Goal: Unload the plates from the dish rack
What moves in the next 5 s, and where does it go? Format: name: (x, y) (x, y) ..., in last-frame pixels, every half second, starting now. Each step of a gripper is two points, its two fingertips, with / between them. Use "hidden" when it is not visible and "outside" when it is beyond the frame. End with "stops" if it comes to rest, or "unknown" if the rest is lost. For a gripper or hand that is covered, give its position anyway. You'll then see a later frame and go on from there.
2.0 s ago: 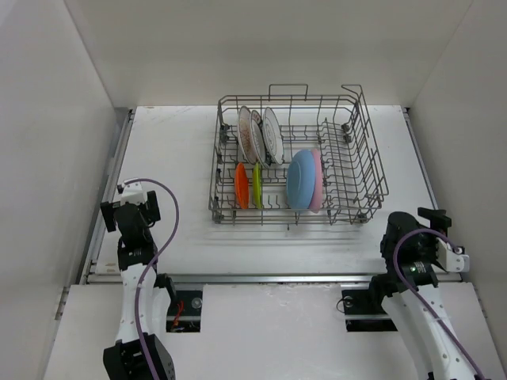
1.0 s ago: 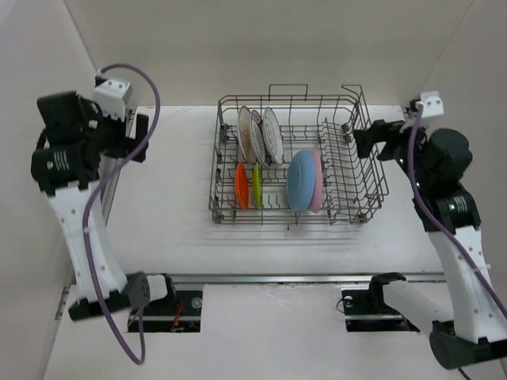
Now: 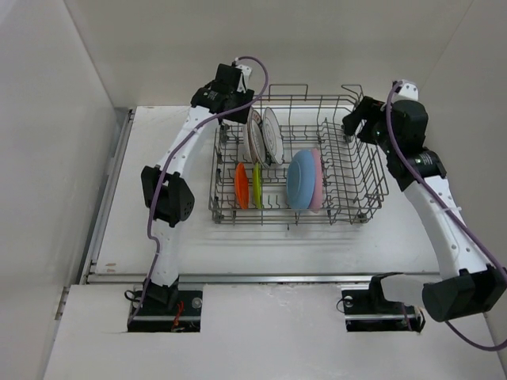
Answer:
white plate with orange sunburst pattern: (250, 135) (247, 135) (247, 135) (242, 133) (232, 122) (200, 109) (179, 154) (173, 167) stops
robot's left gripper: (227, 113)/(242, 118) (222, 101)/(240, 103) (232, 122)/(241, 124) (236, 123)/(239, 123) (223, 107)/(225, 107) (153, 98)/(155, 97) (159, 159)/(161, 158) (151, 162)/(157, 159) (145, 129)/(158, 127) (235, 97)/(257, 104) (246, 123)/(256, 127)
robot's right gripper: (343, 118)/(363, 124) (352, 123)/(373, 130) (352, 127)/(374, 134) (354, 129)/(376, 136) (341, 129)/(361, 133) (312, 126)/(329, 126) (302, 128)/(318, 128) (304, 127)/(321, 127) (310, 125)/(329, 123) (321, 134)/(341, 133) (331, 141)/(353, 141)

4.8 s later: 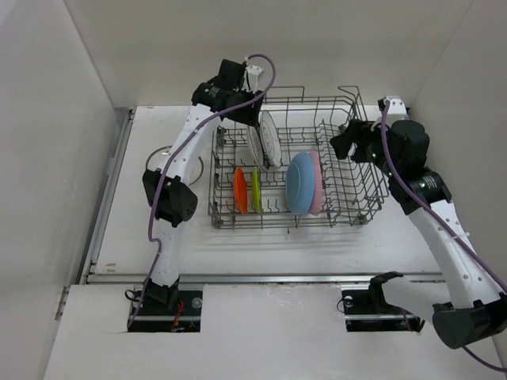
white plate with orange sunburst pattern: (173, 165) (171, 171) (172, 168) (172, 168) (172, 168) (167, 166) (160, 170) (159, 174) (159, 177) (159, 178) hidden
white plate with dark green rim: (257, 142) (254, 144) (253, 139) (219, 118) (176, 134) (176, 158) (175, 168) (168, 174) (161, 181) stops
blue plate: (300, 184) (297, 184) (291, 184) stops
robot's left gripper: (242, 117)/(256, 122) (245, 127)/(247, 127) (246, 118)/(249, 119) (226, 92)/(228, 92) (139, 125)/(140, 124) (163, 159)/(164, 158) (157, 160)/(159, 159) (152, 158)/(153, 157) (138, 171)/(139, 171) (127, 183)/(147, 172) (128, 123)/(158, 124)
robot's right gripper: (329, 139)/(351, 139) (331, 145)/(354, 146) (335, 135)/(360, 137) (338, 122)/(364, 127) (348, 124)/(375, 130) (342, 142)/(367, 147) (342, 139)/(366, 144) stops

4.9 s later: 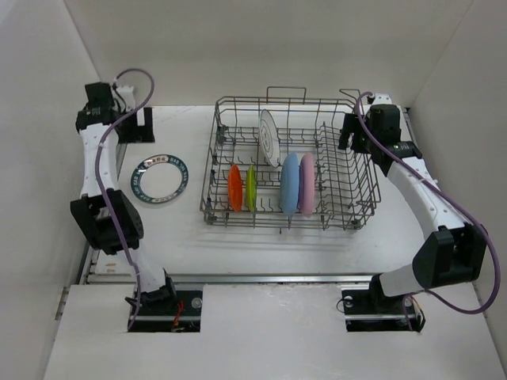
white plate with thin dark rings: (269, 138) (269, 138) (269, 138) (265, 130) (236, 101) (185, 131) (155, 173) (158, 175) stops
robot's left gripper: (125, 141)/(154, 140) (232, 90)/(256, 109) (247, 118)/(264, 131) (258, 119)/(259, 120) (228, 79)/(230, 80) (128, 123)/(130, 123) (133, 162)/(135, 161) (126, 171)/(145, 164) (136, 146)/(160, 146) (233, 145)/(249, 158) (230, 173)/(240, 180)

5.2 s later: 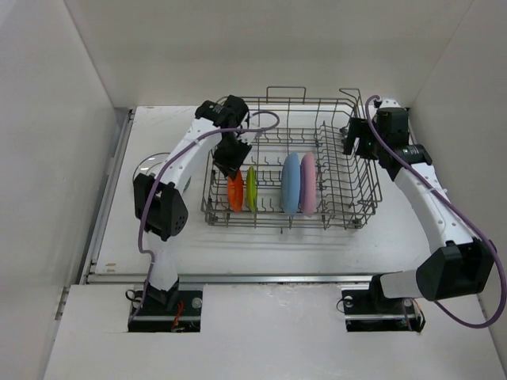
small orange plate: (235, 188) (233, 177) (227, 158) (186, 145) (172, 195) (178, 220) (180, 224) (181, 228) (181, 228) (180, 227) (172, 227)
small lime green plate: (251, 188) (250, 188) (250, 188) (250, 188) (250, 188) (250, 188) (250, 188) (250, 188) (250, 188) (246, 185) (235, 175)
pink plate: (307, 184) (306, 185) (306, 185) (306, 185) (306, 185) (306, 185) (306, 185) (306, 185) (306, 185) (302, 188) (296, 194)
blue plate: (291, 184) (289, 185) (289, 185) (289, 185) (289, 185) (289, 185) (289, 185) (289, 185) (289, 185) (285, 187) (279, 192)
grey wire dish rack: (290, 161) (289, 162) (289, 162) (289, 162) (289, 162) (289, 162) (289, 162) (289, 162) (289, 162) (288, 165) (283, 169)
robot's left gripper: (231, 177)/(234, 179) (229, 164)/(234, 165) (215, 140)/(217, 141) (162, 132)/(163, 132) (149, 180)/(150, 180) (171, 208)/(171, 208) (169, 206)/(174, 208) (191, 145)/(203, 155) (243, 163)/(257, 178) (244, 171)/(246, 172) (242, 155)/(245, 157)
robot's right gripper: (344, 145)/(369, 149) (348, 144)/(373, 149) (348, 144)/(374, 149) (348, 145)/(374, 149) (347, 146)/(372, 150) (346, 147)/(371, 151) (347, 147)/(372, 151) (347, 144)/(372, 148) (350, 142)/(376, 147) (357, 143)/(384, 148) (351, 149)/(375, 154)

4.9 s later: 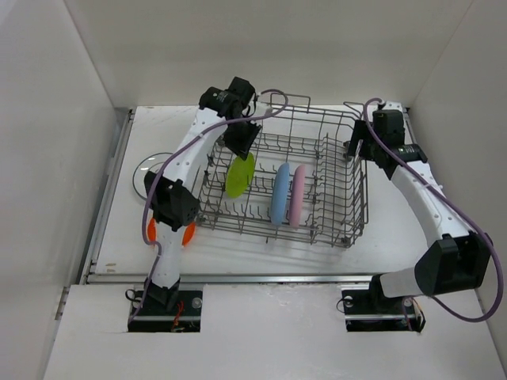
small lime green plate: (240, 174) (208, 178) (176, 182) (167, 201) (169, 221) (170, 231) stops
pink plate: (297, 196) (293, 181) (289, 166) (288, 162) (289, 162) (289, 161) (288, 161) (288, 161) (288, 161) (296, 162) (302, 155)
blue plate: (280, 194) (278, 180) (277, 165) (277, 161) (277, 161) (277, 161) (275, 160) (274, 160) (273, 160) (281, 160) (285, 158)
grey wire dish rack: (284, 171) (280, 158) (276, 146) (275, 142) (276, 142) (276, 142) (276, 142) (276, 142) (276, 142) (281, 142) (284, 139)
robot's left gripper: (243, 157)/(246, 159) (183, 127)/(184, 128) (158, 161)/(159, 162) (150, 186)/(151, 187) (164, 203)/(167, 207) (163, 199)/(171, 207) (177, 148)/(191, 149) (195, 154)/(208, 153) (210, 155)/(211, 155) (221, 156)/(222, 155) (224, 155)/(225, 155)
robot's right gripper: (353, 148)/(378, 153) (352, 143)/(364, 144) (346, 118)/(357, 118) (348, 103)/(363, 102) (351, 102)/(374, 102) (345, 96)/(370, 96) (305, 133)/(320, 132) (292, 150)/(305, 148) (297, 143)/(311, 141) (289, 150)/(302, 148) (295, 149)/(296, 149)

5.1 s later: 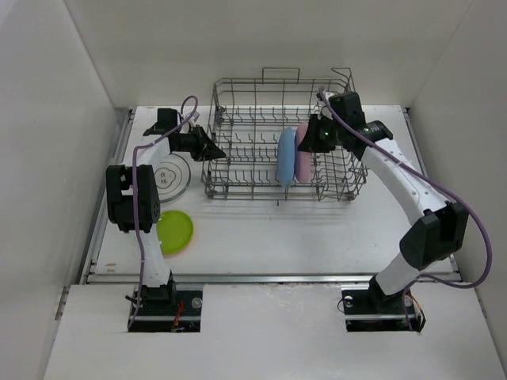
pink plate: (303, 153) (362, 167) (398, 182) (405, 182) stops
blue plate: (286, 158) (285, 157) (285, 157) (285, 157) (285, 157) (283, 141) (354, 78) (415, 112) (419, 159) (407, 179) (403, 183)
robot's left gripper: (224, 155)/(225, 155) (224, 155)/(225, 155) (224, 155)/(224, 154) (224, 155)/(224, 154) (224, 155)/(224, 154) (223, 155)/(224, 154) (223, 155)/(223, 154) (223, 155)/(223, 154) (222, 155)/(223, 155) (221, 155)/(221, 155) (215, 151)/(216, 150)
robot's right gripper: (300, 147)/(302, 147) (393, 71)/(393, 71) (389, 129)/(389, 129) (356, 119)/(380, 123) (277, 147)/(293, 144) (279, 147)/(280, 147) (334, 68)/(336, 68) (405, 108)/(407, 108) (395, 151)/(397, 152) (380, 160)/(400, 166) (389, 134)/(412, 143)

